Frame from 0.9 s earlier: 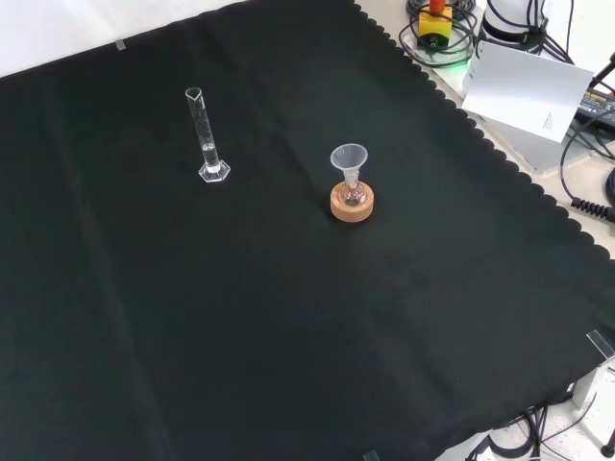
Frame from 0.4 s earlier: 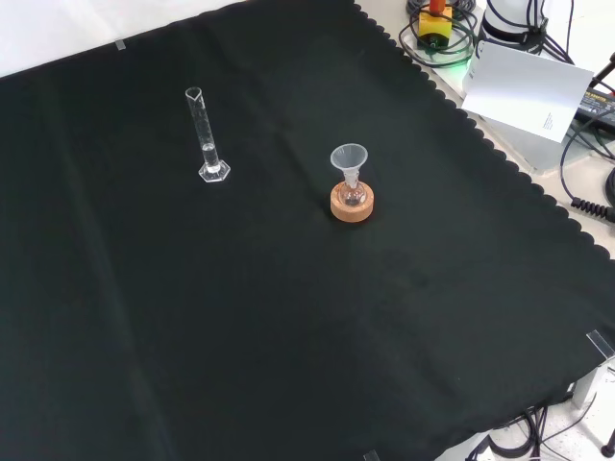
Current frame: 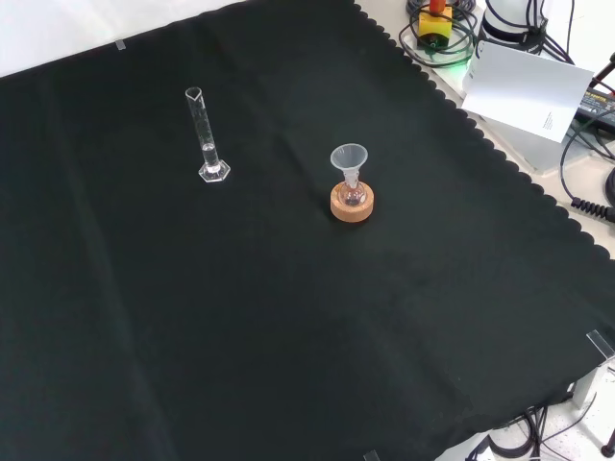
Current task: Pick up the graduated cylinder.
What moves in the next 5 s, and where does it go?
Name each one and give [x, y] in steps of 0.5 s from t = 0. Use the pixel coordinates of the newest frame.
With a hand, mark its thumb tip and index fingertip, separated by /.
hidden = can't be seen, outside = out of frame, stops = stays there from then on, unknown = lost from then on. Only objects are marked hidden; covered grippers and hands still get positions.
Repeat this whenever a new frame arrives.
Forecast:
five-fingered robot hand: outside outside outside outside outside [217, 19]/[160, 1] [224, 61]/[162, 44] [230, 85]/[167, 70] [229, 99]/[165, 84] [229, 109]/[167, 97] [229, 118]/[169, 110]

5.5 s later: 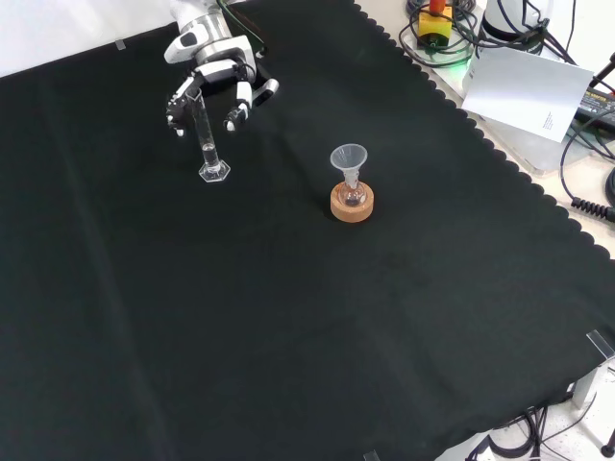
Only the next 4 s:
clear glass graduated cylinder: [206, 137] [206, 137] [206, 137] [206, 137] [203, 136] [200, 135] [200, 130] [207, 119] [213, 109]
five-fingered robot hand: [230, 128]/[171, 123] [227, 132]/[173, 129] [224, 136]/[176, 136] [222, 138]/[179, 138] [217, 136]/[179, 138] [212, 135]/[180, 137] [211, 130]/[183, 132] [217, 123]/[189, 122] [223, 115]/[196, 112]

